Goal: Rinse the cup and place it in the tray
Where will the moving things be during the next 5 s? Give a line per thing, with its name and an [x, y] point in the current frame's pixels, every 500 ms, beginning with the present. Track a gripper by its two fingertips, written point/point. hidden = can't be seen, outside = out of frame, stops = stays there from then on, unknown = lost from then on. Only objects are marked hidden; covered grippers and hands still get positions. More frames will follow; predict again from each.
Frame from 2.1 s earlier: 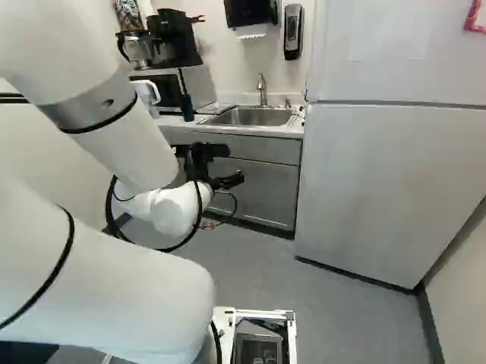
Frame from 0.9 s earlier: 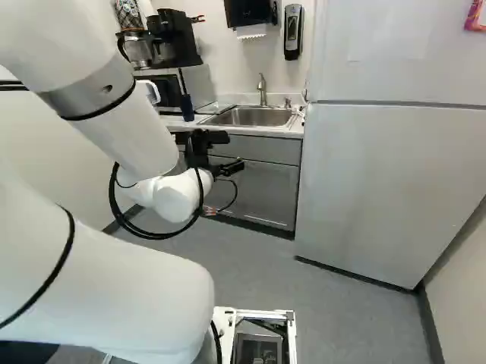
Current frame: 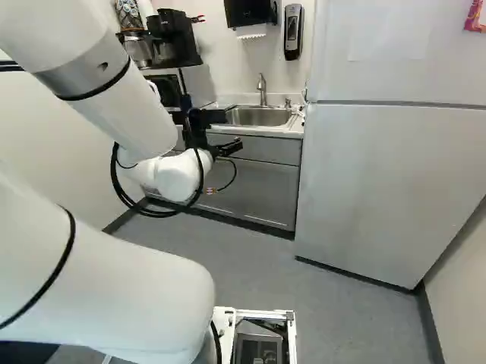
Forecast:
black two-finger gripper: [198, 142]/[241, 143] [197, 131]/[240, 132] [195, 121]/[238, 121] [194, 113]/[238, 113] [193, 106]/[238, 106] [193, 100]/[238, 100] [192, 95]/[238, 94] [191, 89]/[238, 88] [190, 82]/[237, 80] [190, 76]/[237, 74] [190, 74]/[236, 71]

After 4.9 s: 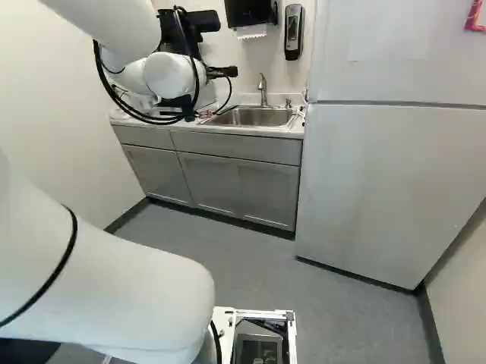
dark blue cup: [187, 108] [186, 109] [177, 112] [169, 115] [178, 118] [184, 120] [176, 124] stops
metal faucet handle: [261, 77] [263, 77] [258, 78] [257, 80] [274, 81] [290, 82] [287, 83] stops
black two-finger gripper: [190, 74]/[236, 71] [190, 74]/[237, 71] [190, 74]/[237, 71] [190, 74]/[237, 71] [190, 74]/[237, 71] [190, 74]/[237, 71] [190, 74]/[237, 71] [191, 73]/[238, 71] [196, 73]/[241, 71] [207, 73]/[249, 71] [219, 75]/[258, 75]

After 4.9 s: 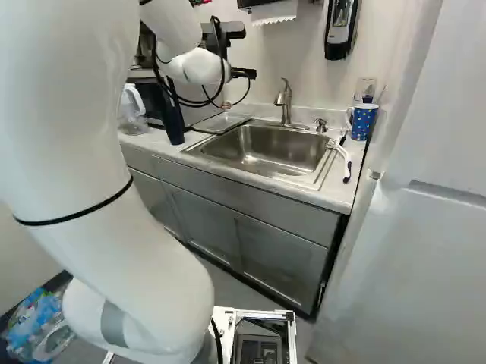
black two-finger gripper: [216, 75]/[256, 74] [229, 77]/[266, 77] [241, 79]/[277, 79] [254, 80]/[287, 81] [255, 77]/[288, 77] [257, 74]/[289, 74] [256, 74]/[289, 74] [256, 74]/[292, 74] [258, 80]/[297, 80] [258, 90]/[299, 91] [255, 108]/[297, 110]

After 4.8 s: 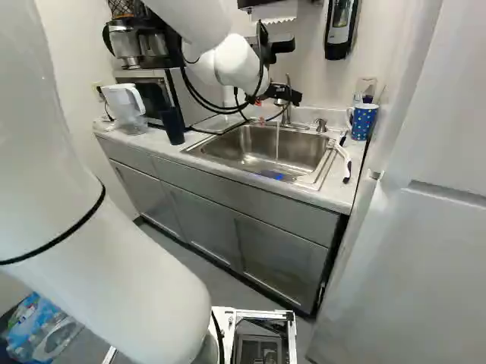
black two-finger gripper: [257, 102]/[298, 103] [252, 120]/[294, 124] [249, 130]/[291, 135] [238, 131]/[280, 135] [224, 130]/[267, 134] [211, 129]/[253, 132] [200, 130]/[242, 131] [189, 131]/[229, 131] [178, 130]/[217, 129] [166, 128]/[204, 127] [158, 125]/[195, 125]

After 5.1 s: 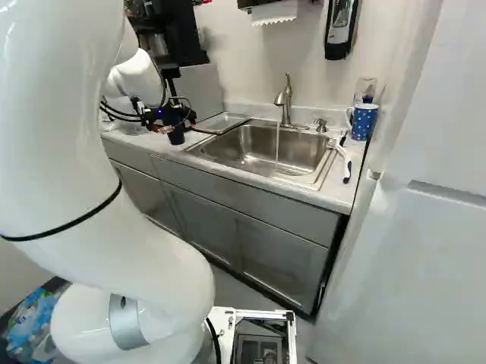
dark blue cup: [173, 126] [173, 126] [173, 126] [173, 126] [173, 126] [173, 126] [173, 126] [174, 126] [174, 126] [180, 121] [186, 115]
black two-finger gripper: [157, 125]/[194, 125] [157, 124]/[191, 124] [158, 121]/[190, 121] [159, 119]/[189, 117] [159, 119]/[189, 117] [159, 119]/[189, 118] [161, 122]/[188, 120] [164, 124]/[187, 123] [166, 127]/[186, 125] [171, 121]/[192, 119] [176, 115]/[198, 114]

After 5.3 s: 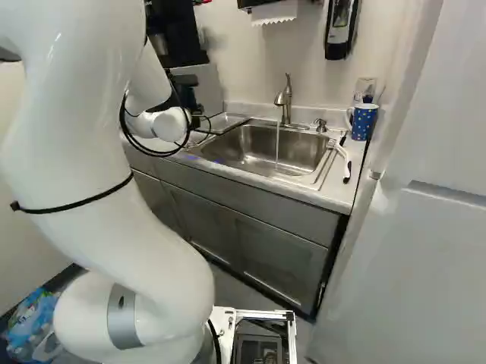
dark blue cup: [191, 111] [201, 111] [212, 110] [223, 110] [235, 112] [247, 120] [258, 128] [269, 135] [274, 136] stops
black two-finger gripper: [181, 111]/[203, 110] [191, 110]/[213, 109] [202, 109]/[224, 108] [213, 109]/[235, 108] [226, 111]/[248, 111] [237, 118]/[258, 119] [248, 126]/[268, 127] [258, 132]/[279, 134] [263, 134]/[285, 137] stops

